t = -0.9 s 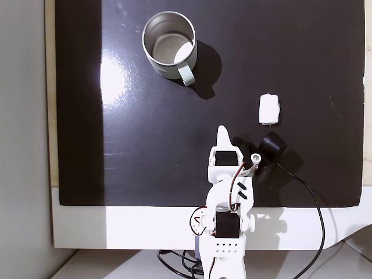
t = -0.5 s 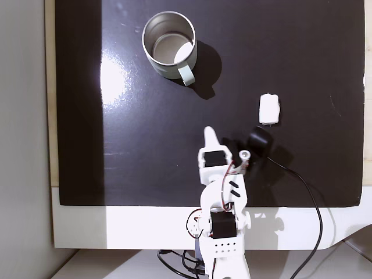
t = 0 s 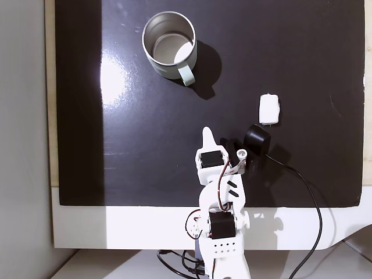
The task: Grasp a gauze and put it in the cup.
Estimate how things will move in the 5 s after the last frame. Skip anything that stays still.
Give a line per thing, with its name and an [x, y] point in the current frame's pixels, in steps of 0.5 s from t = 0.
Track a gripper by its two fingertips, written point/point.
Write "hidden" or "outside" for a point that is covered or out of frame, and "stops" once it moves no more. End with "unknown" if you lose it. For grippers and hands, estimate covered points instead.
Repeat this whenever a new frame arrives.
white folded gauze: [269, 109] [269, 109] [269, 109] [269, 109] hidden [268, 109] [267, 109] [273, 108] [277, 108] hidden hidden
gripper: [210, 128]/[210, 128] [219, 132]/[219, 131] [261, 123]/[252, 111] [274, 124]/[251, 111] [277, 122]/[250, 111] [291, 114]/[266, 102] [269, 116]/[249, 105] [269, 116]/[266, 114] [287, 102]/[283, 100] [247, 64]/[243, 60] [185, 46]/[181, 42]

